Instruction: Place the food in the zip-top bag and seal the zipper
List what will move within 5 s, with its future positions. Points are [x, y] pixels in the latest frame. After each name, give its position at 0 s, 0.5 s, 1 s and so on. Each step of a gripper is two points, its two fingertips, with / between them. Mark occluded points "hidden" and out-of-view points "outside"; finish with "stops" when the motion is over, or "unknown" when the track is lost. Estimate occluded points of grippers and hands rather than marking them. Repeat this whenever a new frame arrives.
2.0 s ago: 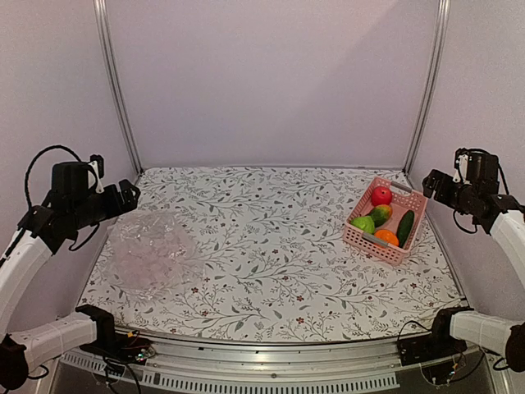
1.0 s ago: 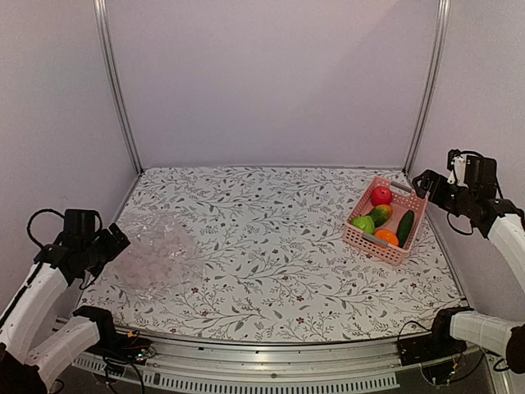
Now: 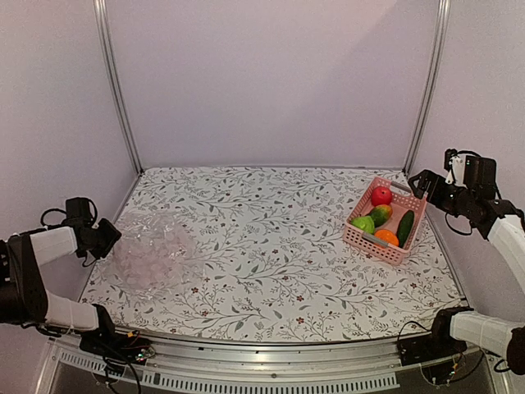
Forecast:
clear zip-top bag: [153, 253] [154, 253] [161, 240] [181, 225] [207, 237] [211, 238] [212, 240] [220, 230] [252, 203] [267, 202] [282, 201]
robot's left gripper: [112, 244]/[120, 233] [117, 239]/[118, 237] [129, 204]/[129, 204] [181, 178]/[181, 178] [213, 192]/[213, 192] [216, 198]/[216, 198] [216, 199]/[216, 199] [216, 202]/[216, 202] [201, 201]/[224, 213] [224, 209]/[250, 230] [246, 218]/[268, 238]
robot's right gripper: [410, 181]/[432, 193] [409, 183]/[431, 195] [403, 183]/[424, 195] [360, 188]/[378, 192] [315, 225]/[327, 222] [288, 246]/[295, 242] [270, 248]/[274, 244] [263, 248]/[263, 248] [288, 215]/[288, 215] [297, 194]/[297, 194] [292, 186]/[292, 186]

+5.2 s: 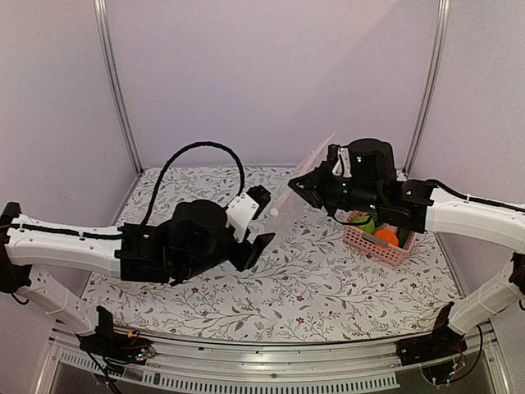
clear zip-top bag: [289, 200] [288, 204] [286, 210] [287, 213] [281, 235] [282, 263] [292, 266] [293, 246] [288, 234] [285, 235] [276, 240]
robot's left gripper: [252, 217]/[273, 235] [264, 208]/[281, 224] [270, 211]/[274, 215] [261, 199]/[265, 203] [257, 213]/[259, 217] [259, 228]/[260, 232] [266, 228]/[266, 232] [245, 205]/[254, 224] [255, 192]/[260, 205] [259, 193]/[262, 202] [261, 196]/[261, 197]
robot's right gripper: [290, 184]/[290, 184] [288, 185]/[288, 185] [286, 183]/[290, 189] [325, 158]/[335, 173] [330, 167]/[345, 158] [307, 227]/[314, 211] [304, 226]/[305, 221] [306, 210]/[306, 210] [303, 198]/[303, 198] [297, 198]/[297, 198] [297, 199]/[297, 197]

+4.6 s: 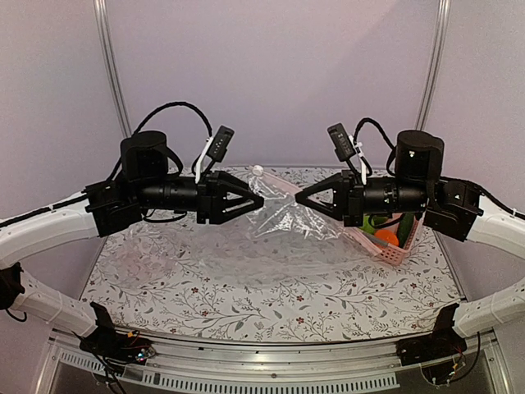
clear zip-top bag: [284, 236] [274, 242] [268, 253] [267, 257] [269, 259] [271, 262] [270, 259] [268, 256] [268, 254] [267, 250] [264, 248]
robot's left gripper: [260, 193]/[262, 201] [262, 198]/[262, 198] [267, 216]/[267, 216] [271, 221]/[271, 221] [273, 223]/[273, 223] [273, 225]/[273, 225] [273, 223]/[273, 223] [273, 217]/[275, 221] [276, 216]/[276, 216] [275, 215]/[275, 215] [273, 213]/[273, 213]
robot's right gripper: [297, 198]/[297, 198] [296, 201]/[298, 197] [283, 200]/[288, 193] [274, 206]/[279, 199] [271, 204]/[275, 197] [270, 203]/[272, 199] stops

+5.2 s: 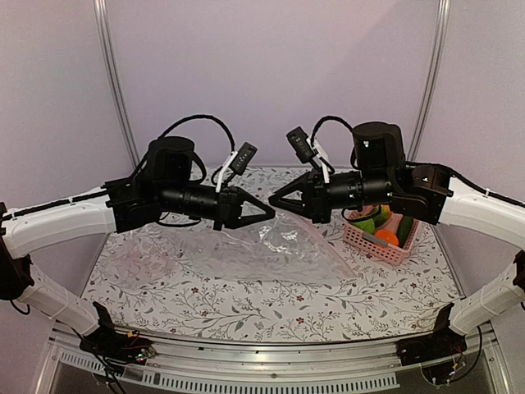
clear zip-top bag: [263, 247] [260, 246] [258, 244] [255, 241] [256, 239] [250, 237] [240, 234] [232, 232] [225, 231] [220, 229] [220, 232]
robot's left gripper: [273, 213]/[273, 213] [271, 209]/[271, 209] [268, 208]/[268, 208] [262, 204]/[262, 204] [250, 197]/[250, 197] [236, 192]/[236, 192] [219, 188]/[219, 188] [206, 184]/[206, 184] [193, 184]/[193, 184] [188, 185]/[188, 185] [192, 189]/[192, 189]
robot's right gripper: [271, 201]/[271, 200] [270, 200]/[271, 199] [270, 200]/[270, 199] [270, 202]/[270, 201] [270, 204]/[271, 203] [273, 209]/[273, 207] [276, 213]/[277, 212] [279, 214]/[279, 213] [279, 215]/[280, 214] [280, 216]/[281, 216] [282, 222]/[289, 214]

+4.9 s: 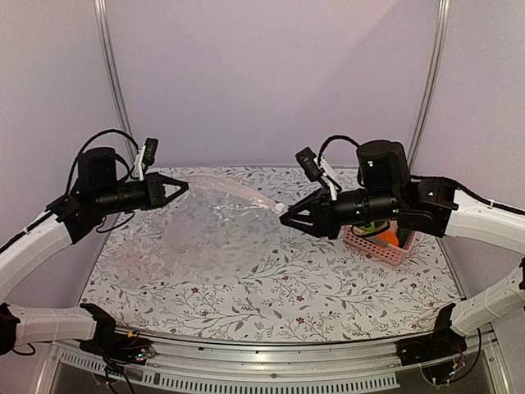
clear zip-top bag: [217, 229] [229, 239] [235, 245] [237, 244] [238, 242] [240, 241] [246, 235] [270, 213] [286, 201] [275, 216] [277, 223]
robot's left gripper: [187, 186]/[187, 186] [211, 204]/[211, 204] [218, 206]/[218, 206] [221, 207]/[221, 207] [225, 209]/[225, 209] [228, 208]/[228, 208] [227, 204]/[229, 206] [192, 169]/[207, 171] [241, 188]/[256, 187] [251, 209]/[266, 206] [243, 210]/[258, 203]
robot's right gripper: [281, 221]/[286, 215] [285, 218]/[295, 205] [278, 221]/[286, 211] [277, 220]/[282, 215] [277, 220]/[278, 220] [274, 224]/[276, 222] [273, 221]/[273, 221] [296, 194]/[296, 194] [288, 195]/[288, 195] [270, 209]/[270, 209] [266, 212]/[266, 212]

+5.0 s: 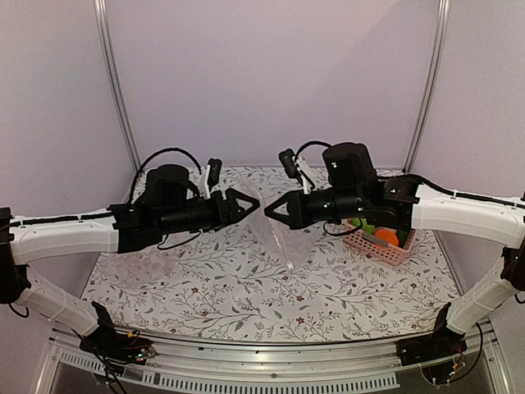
clear zip-top bag: [277, 223] [277, 228] [284, 230] [286, 235] [285, 228] [282, 226] [277, 222] [264, 208] [266, 226] [273, 230] [282, 226]
robot's left gripper: [243, 209]/[257, 202] [241, 205]/[255, 196] [245, 207]/[254, 201] [236, 231]/[243, 227] [239, 222]/[254, 212] [252, 231]/[262, 225] [251, 227]/[251, 227] [230, 184]/[230, 184] [241, 219]/[241, 219] [255, 226]/[255, 226] [249, 213]/[249, 213]
robot's right gripper: [266, 213]/[266, 213] [264, 217]/[264, 217] [270, 222]/[270, 222] [278, 220]/[278, 220] [273, 220]/[273, 220] [272, 218]/[272, 218] [282, 214]/[282, 214] [292, 198]/[292, 198] [285, 226]/[285, 226] [296, 226]/[307, 226] [320, 200]/[355, 198]

